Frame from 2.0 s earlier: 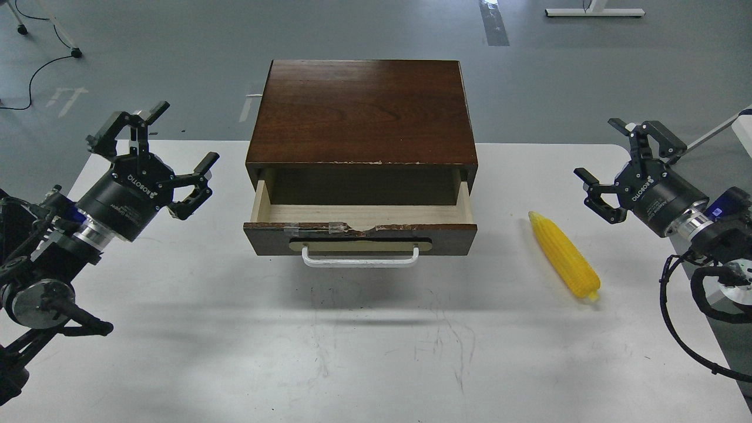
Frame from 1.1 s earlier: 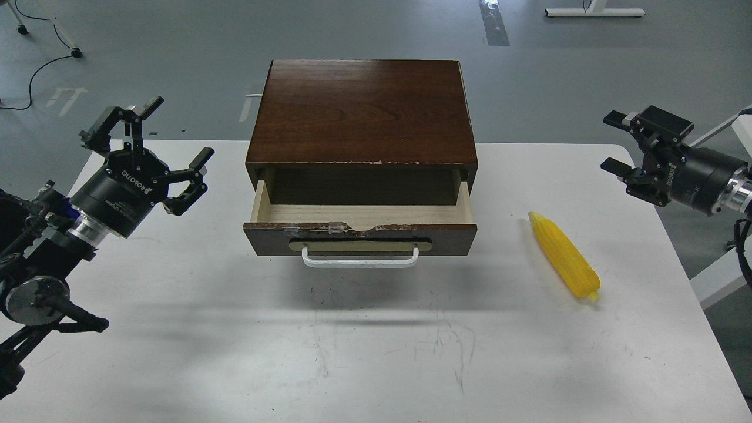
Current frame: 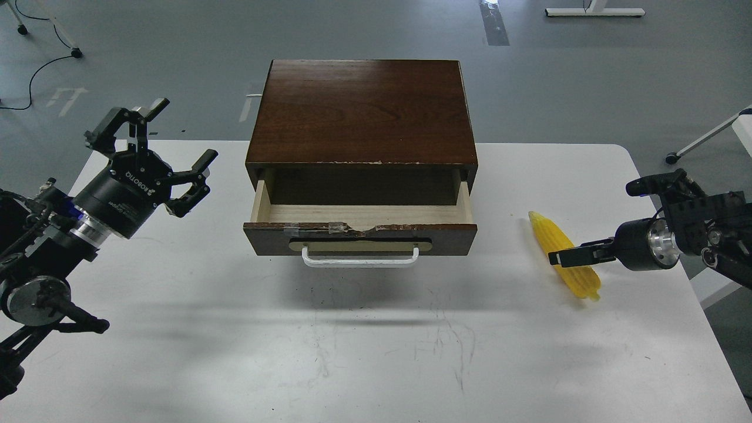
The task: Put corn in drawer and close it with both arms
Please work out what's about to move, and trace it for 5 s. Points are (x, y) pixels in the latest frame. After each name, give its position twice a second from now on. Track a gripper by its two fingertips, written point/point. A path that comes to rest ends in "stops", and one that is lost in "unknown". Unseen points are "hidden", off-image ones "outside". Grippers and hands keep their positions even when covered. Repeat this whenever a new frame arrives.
yellow corn cob: (565, 255) (566, 255) (548, 96) (393, 88) (357, 156) (366, 181) (381, 209) (385, 216) stops
robot's left gripper: (159, 96)/(208, 143) (158, 95)/(207, 142) (157, 94)/(206, 141) (158, 94)/(207, 141) (152, 92)/(201, 140) (151, 92)/(201, 140) (152, 92)/(201, 140) (121, 75)/(176, 123) (149, 59)/(193, 111) (348, 114)/(341, 119) (412, 273)/(412, 273)
robot's right gripper: (560, 257)/(594, 250) (571, 271)/(575, 270) (558, 133)/(563, 132) (423, 100)/(427, 95) (384, 174)/(387, 165) (390, 201)/(398, 175) (390, 212)/(402, 172) (377, 92)/(412, 77) (553, 66)/(543, 112) (576, 134)/(562, 177) (581, 148)/(568, 190)

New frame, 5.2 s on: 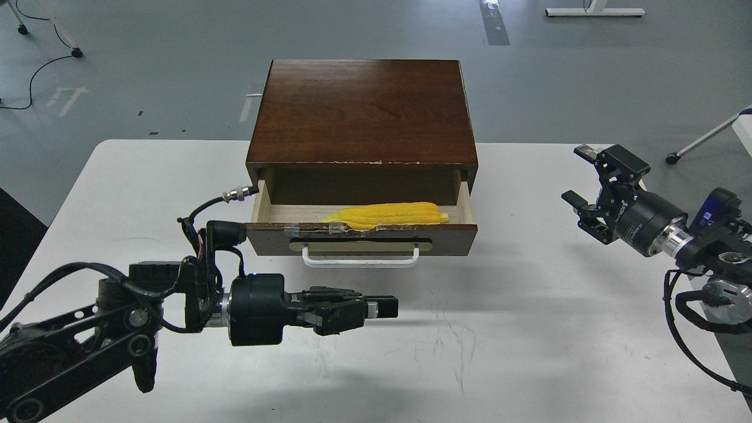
yellow corn cob: (385, 216) (385, 216) (385, 216) (385, 209) (384, 200) (383, 190) (383, 186) hidden hidden hidden hidden
wooden drawer with white handle: (361, 219) (361, 219) (361, 219) (360, 213) (360, 205) (360, 197) (360, 189) (361, 183) stops
robot's left gripper: (400, 304)/(400, 304) (368, 284)/(368, 284) (360, 273)/(360, 273) (355, 264)/(355, 264) (347, 253)/(347, 253) (339, 235)/(339, 235) (338, 224)/(338, 224) (340, 216)/(340, 216) (338, 209)/(338, 209) stops
robot's right gripper: (582, 151)/(569, 193) (580, 152)/(567, 194) (579, 155)/(566, 196) (579, 156)/(566, 197) (579, 157)/(566, 198) (579, 163)/(567, 204) (580, 165)/(567, 206) (580, 170)/(569, 210) stops

